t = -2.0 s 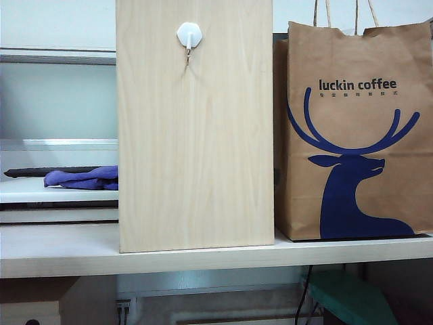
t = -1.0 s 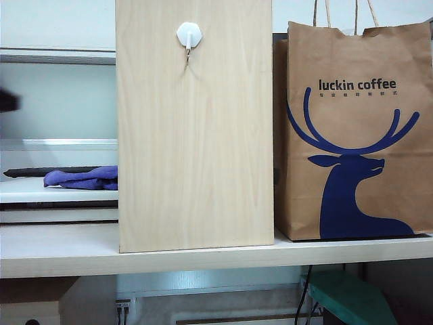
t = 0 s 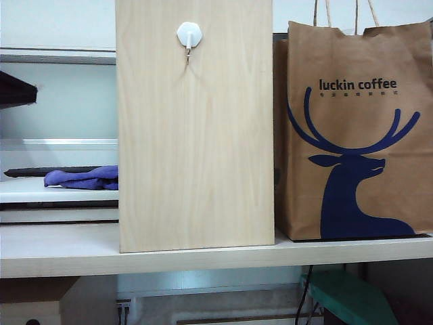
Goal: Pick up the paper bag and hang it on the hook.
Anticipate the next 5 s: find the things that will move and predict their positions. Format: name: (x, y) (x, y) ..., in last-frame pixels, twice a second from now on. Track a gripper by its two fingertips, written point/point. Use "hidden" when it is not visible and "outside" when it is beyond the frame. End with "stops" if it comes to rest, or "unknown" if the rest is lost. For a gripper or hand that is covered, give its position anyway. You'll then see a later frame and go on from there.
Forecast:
brown paper bag: (356, 131) (356, 131) (358, 133) (347, 133) (308, 152) (268, 175) (227, 202) (195, 231) (205, 231) (213, 251) (223, 257)
robot's left gripper: (68, 106)/(68, 106) (68, 106)/(68, 106) (68, 106)/(68, 106) (68, 106)/(68, 106) (65, 108)/(65, 108) (52, 113)/(52, 113) (52, 113)/(52, 113) (48, 114)/(48, 114) stops
robot's right gripper: outside (308, 1)/(329, 10) (317, 22)/(333, 26) (324, 8)/(325, 9) outside outside (162, 51)/(163, 52) (155, 82)/(156, 83) (167, 87)/(169, 87) (167, 117)/(168, 118) (167, 128)/(175, 130)

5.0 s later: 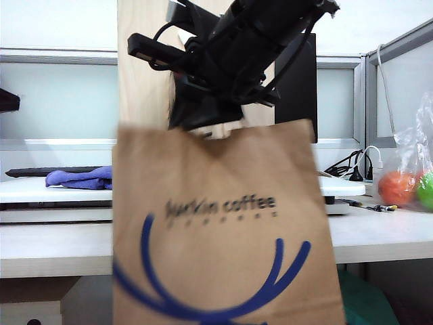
brown paper bag: (224, 257) (197, 257) (183, 257) stops
robot's left gripper: (48, 114)/(48, 114) (48, 114)/(48, 114) (35, 118)/(35, 118) outside outside outside stops
robot's right gripper: (168, 129)/(173, 130) (162, 88)/(194, 100) (251, 46)/(252, 46) outside outside outside outside outside outside outside outside

